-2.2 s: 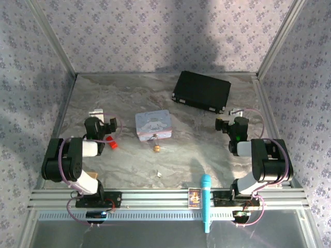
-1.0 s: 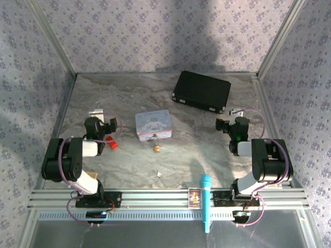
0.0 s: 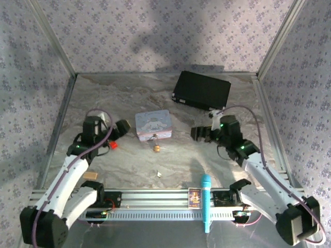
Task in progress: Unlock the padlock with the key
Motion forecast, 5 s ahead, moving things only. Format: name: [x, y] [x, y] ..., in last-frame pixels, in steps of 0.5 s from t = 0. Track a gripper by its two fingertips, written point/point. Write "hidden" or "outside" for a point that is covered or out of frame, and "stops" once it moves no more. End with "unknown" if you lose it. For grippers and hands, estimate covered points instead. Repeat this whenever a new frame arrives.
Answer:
robot's left gripper: [114, 134]/[127, 125] [132, 155]/[144, 148] [133, 158]/[145, 150] [133, 158]/[145, 151] [136, 159]/[144, 154] [147, 162]/[152, 153] [149, 165]/[150, 149] [148, 159]/[148, 151] [146, 158]/[146, 155] [147, 157]/[147, 157] [149, 144]/[149, 144]
robot's right gripper: [192, 129]/[207, 127] [165, 167]/[176, 163] [156, 175]/[163, 173] [158, 177]/[163, 175] [162, 172]/[162, 172] [161, 165]/[161, 165] [145, 158]/[145, 158] [144, 163]/[144, 163] [149, 164]/[149, 164] [151, 164]/[154, 163] [151, 149]/[157, 149]

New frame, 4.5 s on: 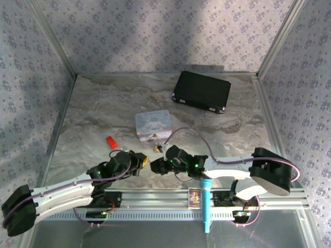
small silver key: hidden hidden hidden hidden [153, 147] [167, 149] [173, 150] [174, 151] [172, 151] [169, 148] [166, 146]
robot's left gripper: [147, 157]/[147, 157] [149, 144]/[149, 144] [148, 139]/[148, 139] [146, 139]/[146, 139] [143, 143]/[144, 138] [144, 147]/[155, 140] [147, 147]/[157, 142] [152, 145]/[160, 142] [156, 142]/[158, 141] stops
robot's right gripper: [151, 164]/[154, 163] [151, 149]/[157, 149] [148, 147]/[150, 147] [149, 146]/[149, 146] [153, 149]/[153, 149] [167, 152]/[167, 152] [173, 154]/[173, 154] [175, 155]/[175, 155] [173, 155]/[174, 155] [169, 150]/[169, 150] [166, 146]/[166, 146]

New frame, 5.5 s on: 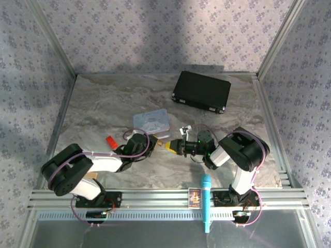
small silver key: [164, 145] [165, 142] [161, 134] [164, 134] [165, 134] [166, 135] [168, 135] [169, 135] [169, 135] [171, 134] [172, 134]
brass padlock: [158, 143] [157, 141] [157, 130] [159, 131] [161, 130] [161, 131] [162, 131] [163, 131] [164, 132] [165, 131] [166, 131]
blue and pink tin box: [152, 125] [152, 126] [152, 124] [153, 123] [154, 123] [155, 123] [156, 123] [156, 123] stops
robot's left gripper: [157, 139]/[157, 139] [155, 138]/[155, 137] [155, 127]/[155, 127] [158, 128]/[158, 128] [159, 128]/[159, 127] [160, 129]/[160, 129] [161, 129]/[161, 129] [162, 129]/[162, 129] [162, 129]/[162, 129] [163, 129]/[163, 129] [165, 129]/[165, 128]
robot's right gripper: [166, 146]/[166, 146] [166, 142]/[166, 142] [161, 136]/[161, 136] [163, 135]/[163, 135] [165, 138]/[165, 138] [169, 136]/[169, 136] [170, 139]/[170, 139] [169, 138]/[169, 139] [169, 138]/[169, 138] [172, 137]/[172, 137] [172, 137]/[172, 137]

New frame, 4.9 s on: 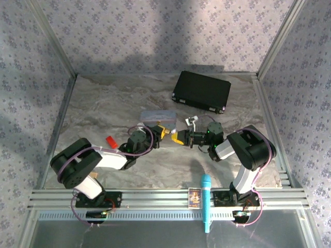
small silver key: [172, 134] [174, 134] [175, 134] [176, 134] [176, 136] [177, 137] [178, 141] [174, 154] hidden hidden hidden
brass padlock: [166, 131] [168, 131] [169, 132] [169, 132] [170, 134] [172, 133] [173, 136] [170, 144] [170, 146] hidden hidden
blue and pink tin box: [158, 123] [159, 123] [160, 123] [161, 122] [162, 121] [165, 121] [168, 124] [168, 126] stops
robot's left gripper: [165, 129]/[165, 128] [166, 129]/[166, 129] [167, 130]/[167, 130] [169, 129]/[169, 129] [168, 133]/[169, 132] [172, 131]/[172, 131] [173, 133]/[173, 133] [168, 142]/[168, 141] [161, 149]/[164, 145] [148, 148]/[151, 144] [141, 151]/[144, 147]
robot's right gripper: [172, 137]/[172, 137] [175, 136]/[175, 136] [176, 137]/[176, 137] [178, 136]/[178, 136] [176, 138]/[176, 139] [179, 139]/[179, 139] [180, 141]/[180, 141] [180, 148]/[180, 148] [176, 156]/[184, 155] [169, 155]/[177, 153] [172, 158]/[178, 156]

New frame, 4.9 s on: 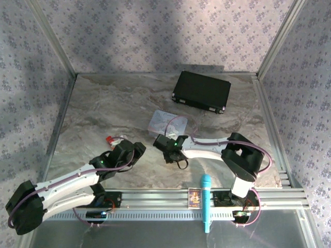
robot's left gripper: [141, 151]/[144, 147] [140, 152]/[144, 148] [148, 147]/[151, 144] [160, 140]/[163, 133] [166, 137]/[165, 132] [164, 136]/[164, 135] [162, 135]/[162, 134] [163, 140]/[164, 132] [159, 135]/[159, 132] [156, 139]/[157, 131] [161, 142]/[161, 132]
robot's right gripper: [170, 157]/[177, 155] [173, 156]/[174, 156] [172, 153]/[173, 153] [164, 142]/[164, 142] [159, 145]/[159, 144] [165, 141]/[165, 141] [167, 141]/[167, 141] [159, 145]/[159, 145] [164, 140]/[164, 140] [164, 141]/[164, 141] [153, 142]/[153, 142]

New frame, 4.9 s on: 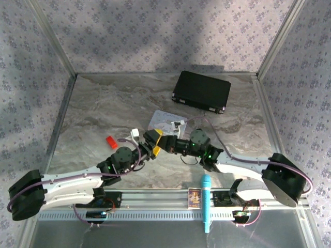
small silver key: hidden hidden hidden [156, 143] [154, 142] hidden hidden [161, 135] [161, 138] [160, 139] [160, 144]
robot's left gripper: [161, 143]/[162, 132] [157, 141]/[157, 134] [155, 140]/[155, 136] [155, 140]/[155, 138] [155, 140]/[155, 140] [155, 133]/[155, 133] [160, 132]/[160, 132] [160, 131]/[160, 131] [155, 132]/[156, 129] [158, 134]/[159, 132] [154, 138]/[157, 132]
robot's right gripper: [154, 141]/[154, 141] [153, 140]/[153, 140] [156, 142]/[156, 142] [158, 143]/[158, 144] [158, 144]/[159, 145] [161, 137]/[165, 138] [161, 135]/[162, 135] [162, 134]/[162, 134] [163, 137]/[163, 137] [163, 139]/[163, 139] [163, 143]/[163, 143]

